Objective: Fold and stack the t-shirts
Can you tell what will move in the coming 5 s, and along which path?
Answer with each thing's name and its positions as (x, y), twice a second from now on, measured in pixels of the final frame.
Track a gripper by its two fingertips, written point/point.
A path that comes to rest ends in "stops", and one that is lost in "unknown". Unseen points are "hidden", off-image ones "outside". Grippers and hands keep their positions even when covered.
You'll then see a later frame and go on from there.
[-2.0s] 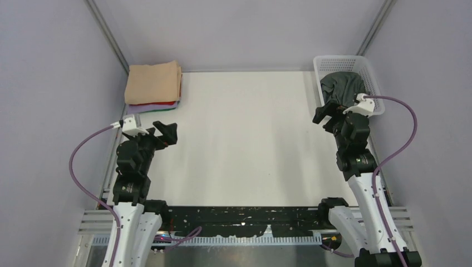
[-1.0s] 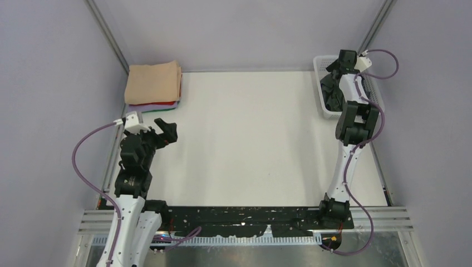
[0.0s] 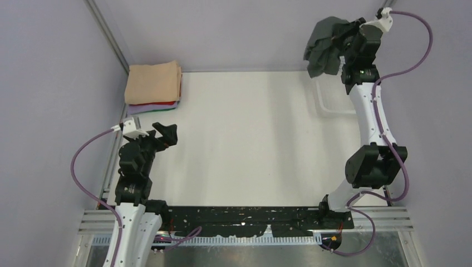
dark grey t-shirt: (327, 46) (233, 87) (231, 146) (231, 147) (231, 147) (230, 146) (228, 143) (227, 136) (229, 131) (232, 148) (233, 142)
robot's left gripper: (155, 131)/(174, 125) (157, 137)/(174, 130) (170, 144)/(185, 136) (202, 170)/(215, 166) (220, 179)/(230, 176) (223, 174)/(223, 174) (210, 163)/(210, 163) (172, 128)/(172, 128) (123, 120)/(123, 120) (153, 99)/(153, 99) (174, 112)/(194, 107)
robot's right gripper: (335, 26)/(335, 26) (244, 54)/(244, 53) (253, 125)/(271, 125) (240, 141)/(258, 133) (231, 159)/(242, 151) (237, 154)/(243, 151) (252, 140)/(253, 140) (281, 103)/(282, 103) (328, 95)/(328, 95) (315, 105)/(316, 105) (291, 130)/(311, 131)

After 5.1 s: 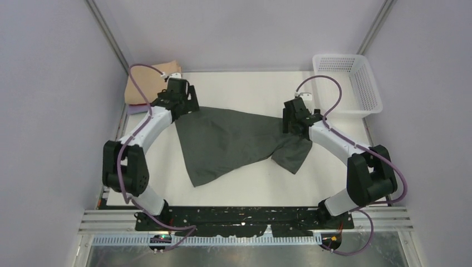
dark grey t-shirt: (233, 141) (232, 140) (232, 140) (232, 140) (232, 140) (232, 140) (233, 139) (233, 135) (252, 121) (238, 122) (250, 154)
robot's left gripper: (173, 111)/(193, 106) (182, 159)/(201, 154) (190, 184)/(200, 181) (199, 183)/(199, 183) (198, 178)/(198, 178) (197, 178)/(197, 178) (196, 178)/(196, 178) (196, 153)/(196, 153) (167, 113)/(167, 113) (115, 104)/(115, 104) (130, 107)/(130, 107)
robot's right gripper: (291, 128)/(311, 130) (297, 129)/(318, 136) (297, 130)/(317, 137) (297, 133)/(317, 139) (291, 151)/(310, 157) (287, 172)/(298, 174) (289, 165)/(290, 166) (293, 138)/(294, 138) (318, 89)/(318, 90) (369, 64)/(369, 64) (376, 78)/(377, 78)

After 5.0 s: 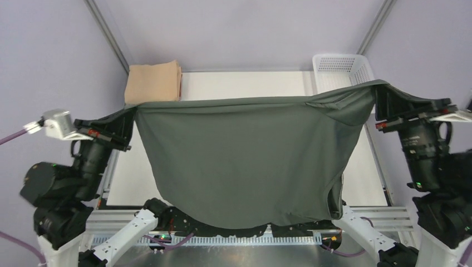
dark grey t-shirt: (251, 156) (241, 172) (242, 173) (242, 173) (242, 173) (242, 173) (242, 173) (242, 173) (242, 173) (243, 158) (246, 144)
robot's left gripper: (133, 106)/(133, 106) (173, 117)/(184, 113) (185, 113)/(203, 106) (195, 128)/(211, 120) (193, 129)/(209, 120) (195, 135)/(210, 126) (195, 136)/(210, 127) (194, 136)/(209, 128) (201, 144)/(218, 138) (200, 132)/(216, 123) (201, 123)/(216, 113)
robot's right gripper: (373, 78)/(374, 78) (303, 111)/(305, 111) (279, 107)/(298, 110) (265, 125)/(283, 128) (253, 99)/(269, 102) (264, 128)/(282, 130) (255, 117)/(272, 119) (255, 108)/(273, 109) (275, 143)/(294, 145) (274, 129)/(292, 133) (271, 109)/(287, 114)

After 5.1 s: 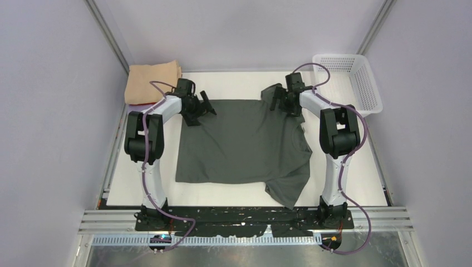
robot's left gripper: (201, 123)/(216, 113) (201, 127)/(216, 117) (202, 142)/(217, 133) (200, 142)/(215, 133) (199, 141)/(215, 133) (198, 141)/(214, 133) (193, 141)/(209, 132) stops
robot's right gripper: (271, 110)/(287, 114) (283, 111)/(301, 116) (288, 121)/(305, 127) (286, 117)/(302, 124) (284, 115)/(300, 121) (281, 116)/(298, 122) (287, 119)/(305, 125) (282, 119)/(299, 123) (276, 115)/(293, 120) (273, 118)/(290, 122) (274, 120)/(292, 124)

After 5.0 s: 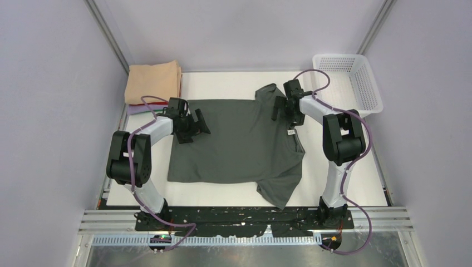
dark grey t-shirt: (240, 142) (239, 142) (239, 142) (239, 142) (239, 142) (239, 142) (240, 142) (240, 142) (241, 142) (243, 134) (243, 133)
robot's left gripper: (193, 140)/(209, 132) (192, 140)/(208, 132) (192, 140)/(208, 132) (192, 140)/(208, 131) (192, 140)/(208, 131) (192, 140)/(208, 131) (192, 140)/(208, 131) (193, 138)/(209, 130) (195, 162)/(211, 153) (198, 151)/(213, 142) (175, 159)/(193, 148)
robot's right gripper: (275, 120)/(293, 124) (286, 120)/(305, 124) (287, 118)/(303, 119) (297, 124)/(306, 125) (293, 123)/(298, 124) (299, 123)/(299, 123) (307, 122)/(311, 122) (291, 125)/(311, 129) (274, 159)/(293, 161) (279, 141)/(297, 145) (299, 121)/(318, 130)

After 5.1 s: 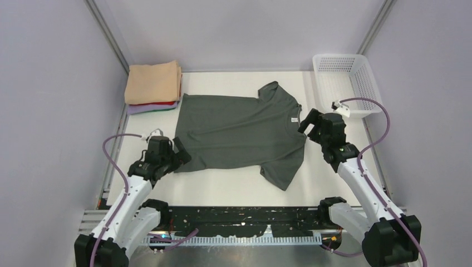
dark grey t-shirt: (243, 133) (243, 133) (243, 133) (243, 133) (243, 133) (244, 136) (245, 144) (244, 143) (245, 139) (245, 135) (245, 133)
robot's left gripper: (171, 167)/(189, 156) (169, 177)/(178, 169) (179, 169)/(179, 168) (178, 166)/(178, 166) (178, 165)/(178, 165) (177, 167)/(177, 167) (173, 175)/(173, 175) (178, 175)/(178, 175) (178, 163)/(178, 163) (177, 152)/(177, 152) (178, 142)/(178, 142)
robot's right gripper: (301, 123)/(319, 132) (296, 133)/(315, 141) (296, 134)/(314, 142) (278, 152)/(295, 153) (275, 186)/(288, 183) (281, 186)/(282, 186) (286, 209)/(286, 209) (284, 191)/(284, 191) (284, 162)/(284, 162) (284, 145)/(285, 145) (284, 137)/(285, 137)

